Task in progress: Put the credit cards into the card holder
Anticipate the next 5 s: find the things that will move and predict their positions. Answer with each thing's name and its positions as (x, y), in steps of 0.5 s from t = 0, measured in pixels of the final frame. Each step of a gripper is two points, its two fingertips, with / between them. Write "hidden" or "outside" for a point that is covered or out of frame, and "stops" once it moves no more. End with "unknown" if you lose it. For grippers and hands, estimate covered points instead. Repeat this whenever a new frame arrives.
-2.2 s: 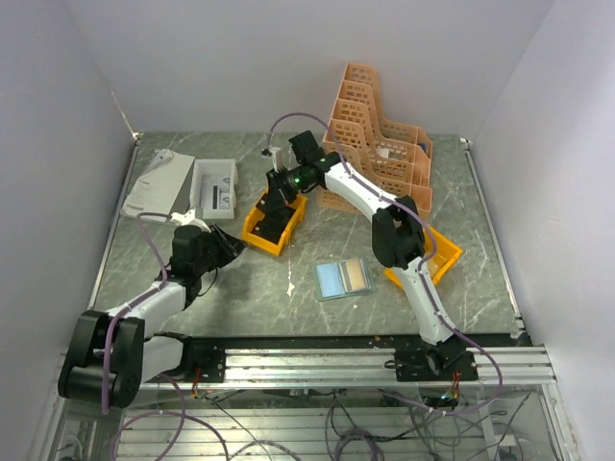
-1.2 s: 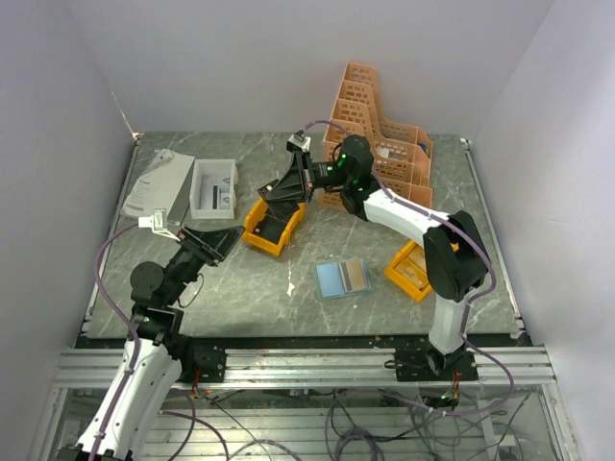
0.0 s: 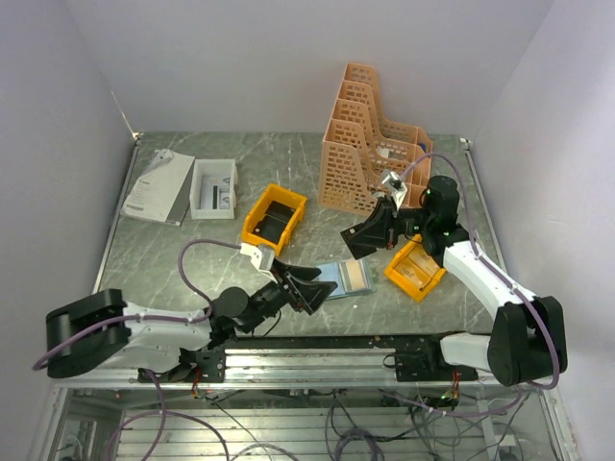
black credit card: (357, 242) (357, 241) (357, 242) (354, 243) (338, 249) (340, 259) (343, 262) (342, 260) (338, 254) stops
robot's left gripper: (321, 270)/(336, 282) (339, 260)/(349, 265) (351, 256)/(360, 261) (364, 253)/(364, 253) (342, 261)/(342, 261) (339, 273)/(339, 273) (340, 274)/(340, 274) (312, 269)/(319, 280) (318, 256)/(325, 264) (334, 258)/(338, 263) (336, 263)/(337, 265)
robot's right gripper: (348, 239)/(348, 238) (347, 238)/(347, 237) (347, 239)/(347, 239) (347, 241)/(347, 240) (351, 251)/(346, 231) (353, 258)/(346, 237) (342, 258)/(341, 257) (341, 250)/(341, 249) (339, 244)/(338, 244) stops

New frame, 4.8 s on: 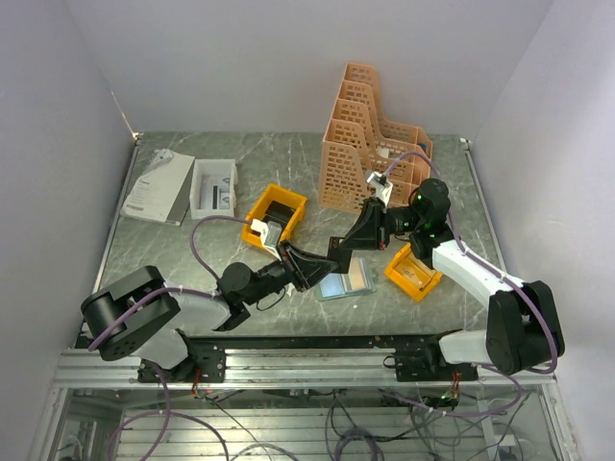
black credit card: (339, 255) (337, 256) (326, 273) (320, 279) (320, 279) (325, 278) (327, 280) (330, 280) (334, 278) stops
robot's left gripper: (335, 262)/(337, 265) (335, 264)/(335, 264) (320, 283)/(320, 283) (315, 283)/(315, 283) (321, 286)/(321, 286) (324, 285)/(324, 285) (329, 287)/(329, 287) (331, 286)/(331, 286) stops
robot's right gripper: (338, 246)/(338, 245) (338, 249)/(337, 246) (352, 245)/(358, 220) (363, 262)/(365, 249) (354, 273)/(356, 256) (358, 270)/(361, 257) stops

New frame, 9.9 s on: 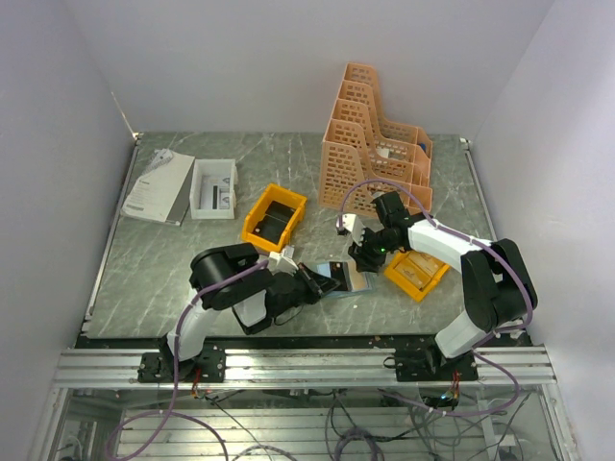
robot's right gripper: (358, 269)/(360, 258) (358, 269)/(360, 258) (358, 269)/(360, 259) (358, 269)/(360, 259) (358, 269)/(361, 258) (357, 269)/(360, 258) (358, 268)/(361, 256) (346, 263)/(346, 262) (324, 268)/(324, 268) (324, 271)/(324, 271) (328, 267)/(328, 266)

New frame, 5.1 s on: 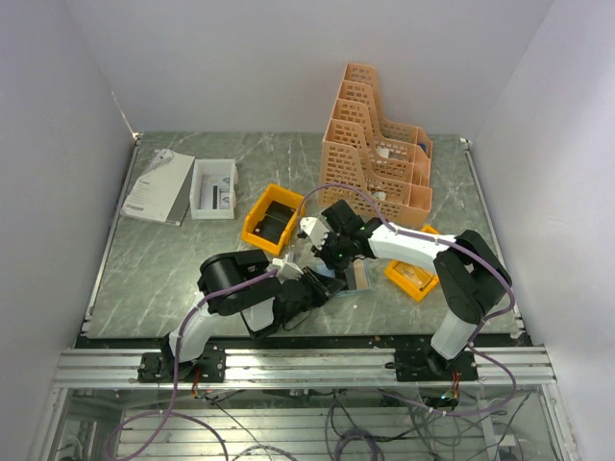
robot's left gripper: (345, 284)/(346, 283) (344, 285)/(346, 282) (341, 286)/(345, 283) (337, 288)/(341, 285) (333, 286)/(338, 285) (329, 273)/(329, 273) (328, 274)/(328, 274) (329, 279)/(329, 279) (331, 279)/(331, 279) stops
robot's right gripper: (329, 267)/(329, 266) (329, 268)/(329, 267) (330, 269)/(331, 268) (330, 273)/(331, 272) (331, 271)/(331, 270) (355, 249)/(356, 249) (366, 264)/(366, 263) (367, 271)/(368, 270) stops

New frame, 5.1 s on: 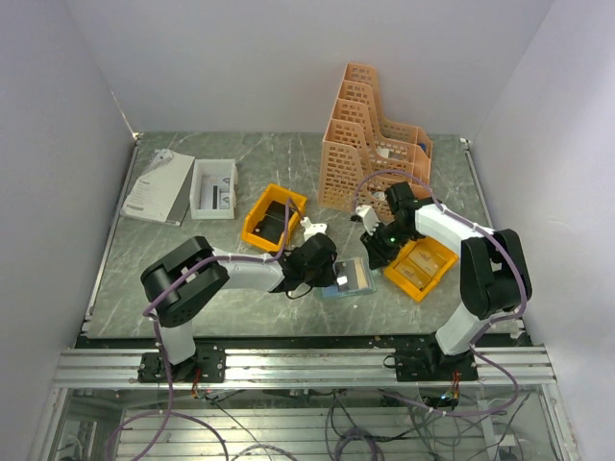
black credit card: (347, 276) (349, 275) (352, 275) (353, 275) (353, 275) (354, 275) stops
robot's left gripper: (335, 280)/(335, 280) (339, 280)/(339, 280) (344, 279)/(344, 279) (345, 278)/(345, 278) (343, 273)/(343, 273) (342, 278)/(342, 278) (344, 277)/(344, 277) (348, 275)/(348, 275) (351, 273)/(351, 273) (349, 275)/(350, 275) (336, 268)/(338, 268)

